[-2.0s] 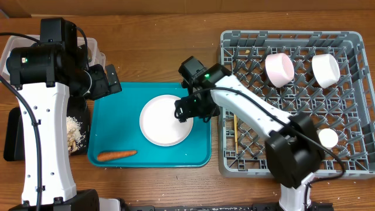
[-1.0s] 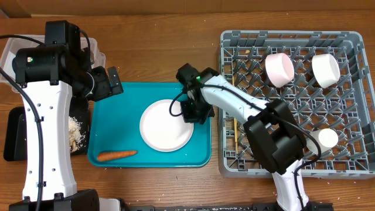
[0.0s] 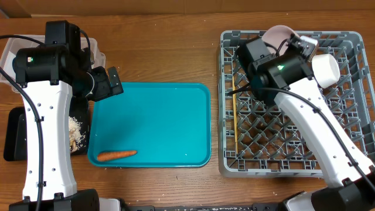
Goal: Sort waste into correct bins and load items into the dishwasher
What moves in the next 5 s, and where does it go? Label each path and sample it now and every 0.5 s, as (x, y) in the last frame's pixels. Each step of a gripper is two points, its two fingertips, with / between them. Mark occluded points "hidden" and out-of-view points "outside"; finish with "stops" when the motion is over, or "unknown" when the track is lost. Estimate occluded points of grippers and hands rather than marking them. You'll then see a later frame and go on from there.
white plate: (280, 50) (273, 61) (267, 64) (241, 72) (243, 72) (253, 67) (252, 70) (257, 73) (257, 73) hidden hidden
robot's right gripper: (303, 76)/(303, 76) (296, 84)/(296, 84) (288, 87)/(288, 87) (268, 89)/(268, 89) (273, 89)/(273, 89) (281, 87)/(281, 87) (275, 94)/(275, 94) (279, 102)/(279, 102) (269, 101)/(270, 101) (241, 99)/(248, 104) (235, 92)/(246, 95)

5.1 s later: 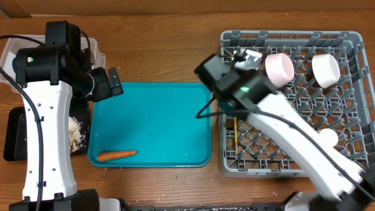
orange carrot: (117, 155) (117, 155) (117, 155) (117, 155) (116, 155) (116, 152) (118, 146) (119, 142) (117, 139) (105, 129) (65, 130)
robot's left gripper: (87, 103)/(120, 91) (88, 106)/(120, 94) (103, 131)/(131, 112) (110, 156)/(130, 134) (111, 164)/(129, 142) (110, 159)/(126, 136) (112, 151)/(121, 137) (114, 147)/(118, 140) (112, 144)/(116, 139) (104, 125)/(108, 121) (60, 133)/(62, 128)
robot's right gripper: (234, 84)/(248, 88) (291, 89)/(299, 94) (323, 94)/(351, 112) (331, 95)/(359, 117) stops

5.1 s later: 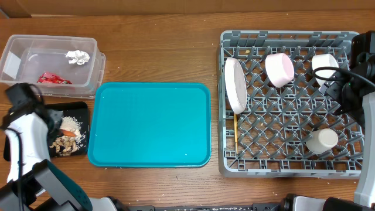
orange carrot: (57, 130) (56, 138) stops
robot's left gripper: (51, 134)/(53, 129) (51, 141)/(52, 136) (47, 149)/(56, 122) (79, 108)/(103, 88) (104, 121)/(136, 115) (98, 127)/(132, 122) (91, 145)/(126, 140) (92, 149)/(126, 143) stops
robot's right gripper: (331, 96)/(360, 117) (331, 96)/(360, 117) (330, 95)/(361, 118) (280, 73)/(310, 84) (263, 82)/(292, 88) (277, 92)/(308, 100) (285, 115)/(317, 121) (284, 115)/(317, 121) (291, 125)/(325, 129) (279, 123)/(311, 119) (265, 121)/(295, 117)

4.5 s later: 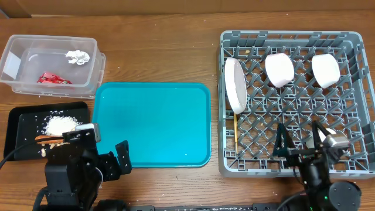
robot's left gripper: (92, 149)/(126, 143) (91, 149)/(126, 143) (91, 149)/(126, 143) (91, 149)/(126, 143) (91, 149)/(126, 143) (96, 145)/(129, 140) (99, 124)/(131, 123) (104, 123)/(136, 125) stops
robot's right gripper: (279, 123)/(311, 119) (265, 121)/(295, 117) stops

